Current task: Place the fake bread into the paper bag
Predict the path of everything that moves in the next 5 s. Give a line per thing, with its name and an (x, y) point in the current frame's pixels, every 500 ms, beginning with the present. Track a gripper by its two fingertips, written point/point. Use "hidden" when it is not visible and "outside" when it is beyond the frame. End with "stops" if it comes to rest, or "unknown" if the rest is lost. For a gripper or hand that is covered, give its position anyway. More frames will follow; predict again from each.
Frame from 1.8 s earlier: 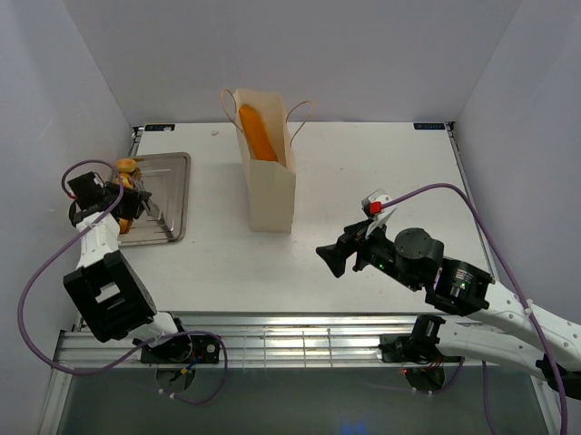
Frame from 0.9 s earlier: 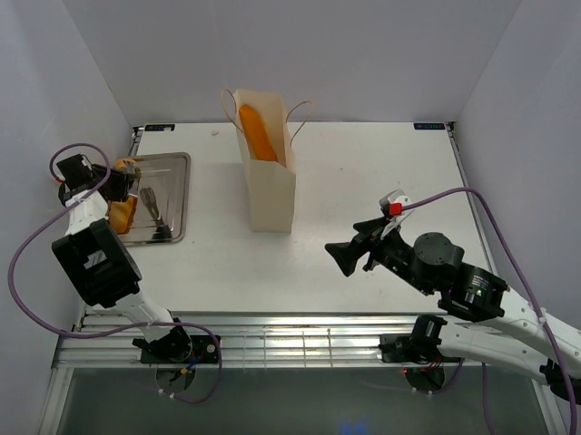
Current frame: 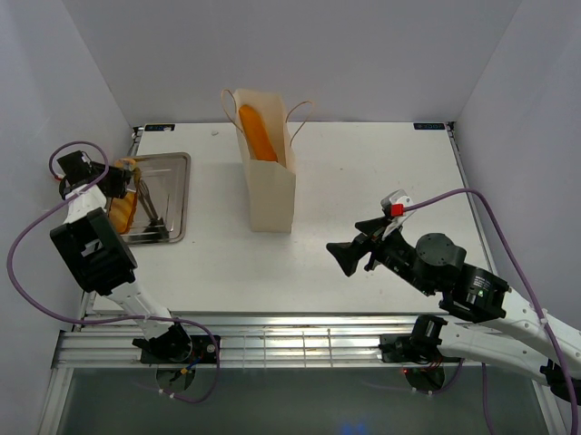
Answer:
round bread roll: (126, 166) (124, 165) (122, 165) (120, 149) (116, 109) (143, 62) (229, 70) (265, 91) (267, 119) (269, 130) hidden
metal tongs: (133, 181) (133, 182) (133, 182) (130, 173) (125, 150) (142, 126) (209, 133) (237, 149) (240, 169) (241, 177) (233, 174)
robot's left gripper: (130, 184)/(132, 173) (132, 185)/(133, 176) (133, 184)/(133, 179) (131, 179)/(131, 175) (127, 163)/(128, 158) (146, 130)/(147, 126) (229, 135)/(230, 132) (241, 158)/(243, 155) (243, 175)/(245, 172) (243, 184)/(245, 181) (243, 185)/(245, 179)
robot's right gripper: (327, 243)/(354, 224) (327, 242)/(355, 223) (329, 241)/(357, 222) (328, 241)/(355, 223) (319, 222)/(349, 209) (295, 169)/(320, 162) (282, 156)/(303, 154) (282, 153)/(292, 153) (289, 146)/(289, 146) stops

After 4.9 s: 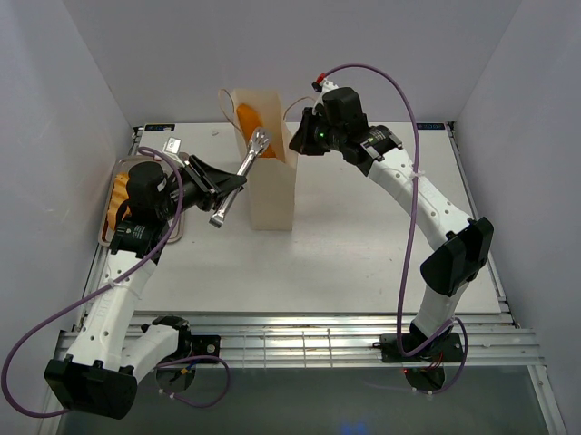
metal tongs: (241, 177) (187, 160) (145, 154) (154, 192) (163, 208) (158, 213) (150, 223) (144, 222) (140, 219) (137, 225) (142, 227)
robot's left gripper: (242, 185)/(246, 178) (239, 172)/(240, 169) (150, 160)/(152, 157) (171, 207)/(173, 203) (169, 212)/(169, 208) (167, 219)/(166, 216) (155, 222)/(152, 218) (152, 225)/(147, 218) (145, 221)/(142, 213) (142, 228)/(139, 219) (151, 229)/(148, 221)
robot's right gripper: (291, 145)/(291, 145) (291, 145)/(291, 145) (296, 145)/(296, 145) (293, 147)/(293, 146) (294, 146)/(295, 146) (293, 148)/(293, 148) (293, 148)/(293, 148) (293, 148)/(293, 148) (294, 150)/(294, 150) (302, 149)/(302, 149) (302, 144)/(302, 144)

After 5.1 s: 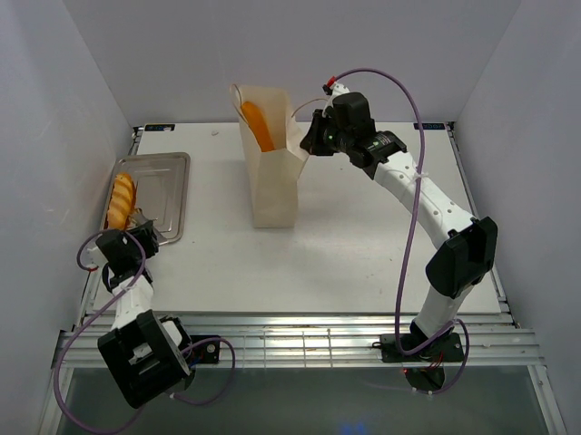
long ridged bread loaf: (120, 203) (120, 203) (120, 203) (120, 203) (120, 203) (120, 202) (120, 201) (120, 198) (120, 196) (117, 184) (117, 176)
metal tongs: (144, 227) (143, 227) (140, 228) (137, 230) (134, 231) (131, 234) (130, 235) (131, 233) (132, 231) (128, 212) (126, 201)
robot's left gripper: (153, 231)/(150, 222) (150, 231)/(146, 221) (152, 236)/(147, 223) (146, 235)/(141, 221) (139, 243)/(134, 229) (137, 245)/(132, 232) (138, 240)/(134, 228) (138, 233)/(136, 225) (139, 233)/(138, 227) (137, 219)/(135, 214) (130, 204)/(130, 199)

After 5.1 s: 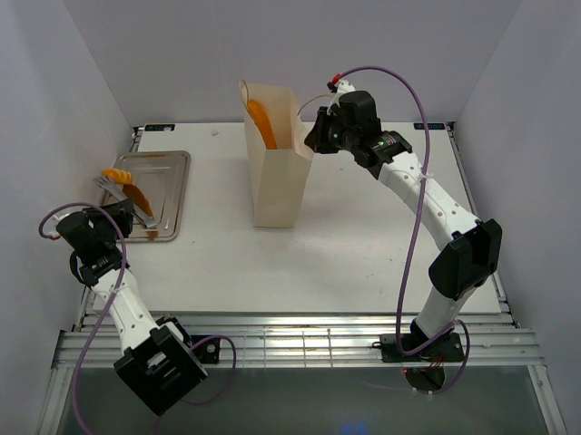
long ridged bread loaf: (117, 176) (153, 191) (176, 202) (173, 204) stops
metal tongs: (126, 201) (123, 188) (125, 179) (149, 197) (170, 221) (166, 216) (165, 224) (164, 232) (163, 239) stops
robot's left gripper: (131, 204)/(131, 199) (126, 187)/(126, 183) (130, 182)/(129, 178) (153, 201)/(153, 197) (175, 223)/(175, 220) (170, 219)/(170, 215) (167, 234)/(166, 230) (166, 244)/(166, 239) (168, 245)/(168, 235) stops

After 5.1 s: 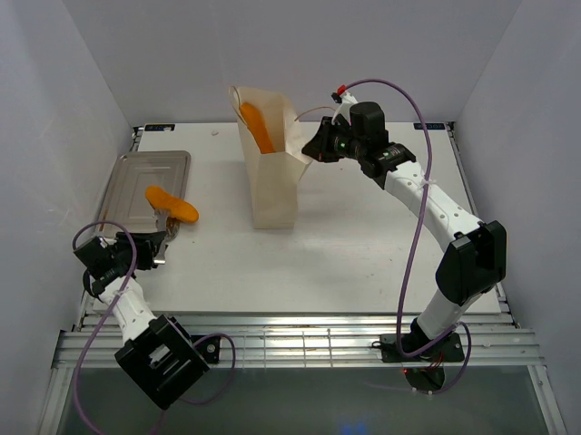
long ridged bread loaf: (172, 204) (172, 204) (172, 202) (172, 202) (172, 202) (172, 199) (174, 175) (188, 110) (207, 88) (230, 102) (253, 116)
metal tongs: (161, 236) (160, 235) (160, 233) (159, 230) (159, 230) (160, 228) (157, 207) (163, 155) (179, 137) (202, 145) (225, 153)
robot's left gripper: (165, 244)/(164, 232) (164, 241)/(163, 230) (165, 241)/(164, 229) (164, 237)/(162, 226) (165, 237)/(163, 227) (166, 235)/(165, 228) (153, 218)/(153, 212) (154, 169)/(156, 164) (183, 132)/(186, 129) (236, 147)/(240, 143) (235, 159)/(239, 155)
robot's right gripper: (303, 150)/(304, 150) (303, 150)/(304, 150) (303, 150)/(303, 150) (303, 150)/(303, 150) (303, 150)/(303, 150) (303, 150)/(303, 150) (303, 150)/(304, 150) (304, 146)/(304, 146) (296, 147)/(297, 147) (289, 148)/(289, 148) (290, 147)/(290, 147)

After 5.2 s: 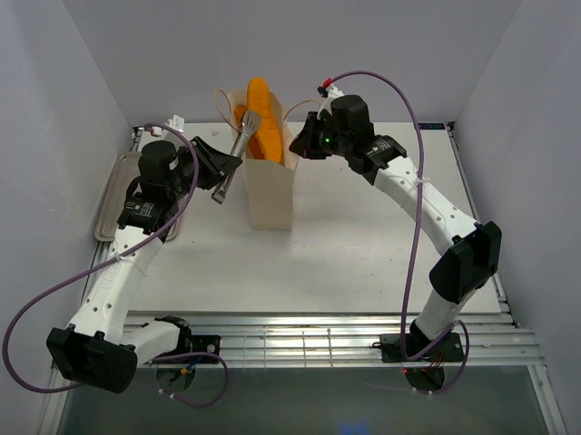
long ridged bread loaf: (264, 122) (263, 128) (263, 129) (263, 130) (269, 142) (275, 152) stops
metal tongs: (236, 157) (234, 164) (234, 165) (234, 165) (232, 165) (215, 149) (178, 148) (194, 185) (214, 219) stops
robot's left gripper: (236, 163)/(241, 160) (234, 170)/(239, 167) (233, 172)/(238, 168) (233, 172)/(239, 167) (232, 172)/(238, 166) (228, 160)/(229, 160) (175, 147)/(177, 146) (208, 227)/(210, 226) (215, 223)/(216, 222) (218, 230)/(220, 230) (222, 228)/(227, 226)
robot's right gripper: (290, 147)/(291, 147) (291, 148)/(291, 148) (291, 147)/(291, 147) (291, 147)/(292, 147) (292, 147)/(292, 147) (292, 147)/(293, 147) (293, 147)/(294, 147) (279, 144)/(307, 143) (290, 151)/(315, 149) (307, 186)/(332, 182) (318, 204)/(343, 199)

